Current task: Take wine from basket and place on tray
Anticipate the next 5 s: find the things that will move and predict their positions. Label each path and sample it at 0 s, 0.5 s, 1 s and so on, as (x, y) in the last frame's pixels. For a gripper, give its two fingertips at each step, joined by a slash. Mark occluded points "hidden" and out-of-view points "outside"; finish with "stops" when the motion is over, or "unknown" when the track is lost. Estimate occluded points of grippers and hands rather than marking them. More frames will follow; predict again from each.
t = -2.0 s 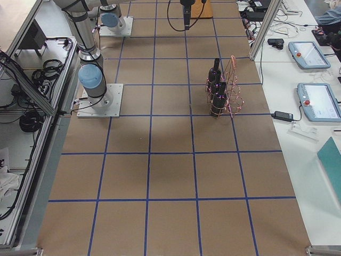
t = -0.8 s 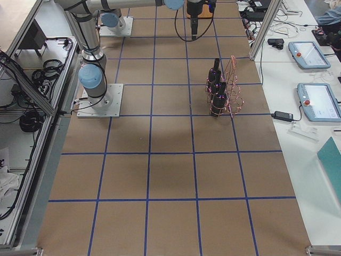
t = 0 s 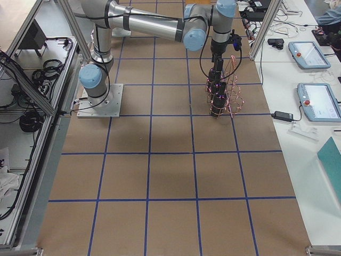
dark wine bottle: (216, 90) (216, 90) (216, 89) (208, 78) (199, 67) (191, 58) (182, 49) (176, 43) (176, 41) stops
robot's right gripper: (214, 62)/(217, 74) (216, 68)/(219, 79) (218, 75)/(219, 79) (220, 65)/(221, 69) (205, 47)/(206, 51) (191, 39)/(191, 43) (183, 31)/(183, 34) (177, 25)/(175, 28) (175, 22)/(173, 25) stops

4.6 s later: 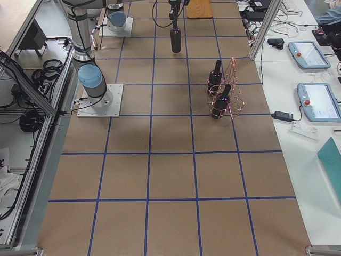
robot's left gripper: outside outside outside outside outside outside outside/(180, 5) (175, 13)/(173, 20) (178, 18)/(177, 25) (180, 20)/(179, 27) (180, 21)/(179, 27)
robot's right gripper: (176, 21)/(174, 24) (175, 21)/(174, 24) (176, 20)/(174, 24) (177, 15)/(173, 23) (184, 12)/(181, 22) (187, 20)/(186, 31) (189, 22)/(190, 33) (190, 22)/(191, 33) (190, 23)/(190, 33) (190, 23)/(192, 34) (189, 25)/(191, 35)

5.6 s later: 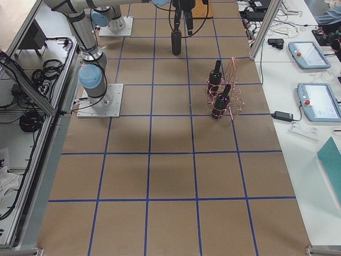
dark wine bottle: (176, 40) (180, 33) (184, 26) (190, 15) (195, 5) (198, 1) stops
robot's left gripper: (178, 24)/(178, 27) (180, 21)/(179, 24) (186, 9)/(185, 11) outside outside outside outside outside outside outside outside

